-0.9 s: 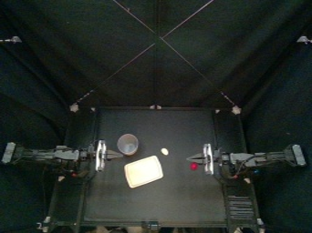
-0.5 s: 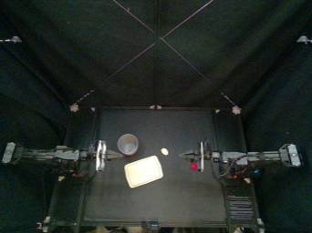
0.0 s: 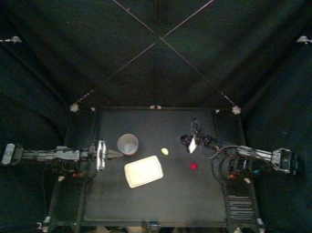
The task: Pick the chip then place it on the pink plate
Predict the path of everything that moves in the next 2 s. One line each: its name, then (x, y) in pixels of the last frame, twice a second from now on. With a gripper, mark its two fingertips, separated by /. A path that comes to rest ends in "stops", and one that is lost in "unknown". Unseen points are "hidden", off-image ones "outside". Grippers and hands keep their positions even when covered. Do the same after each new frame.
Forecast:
right gripper: (181, 143)/(181, 139) (177, 153)/(175, 149) (171, 154)/(167, 149) (167, 155)/(163, 149) (166, 154)/(163, 149)

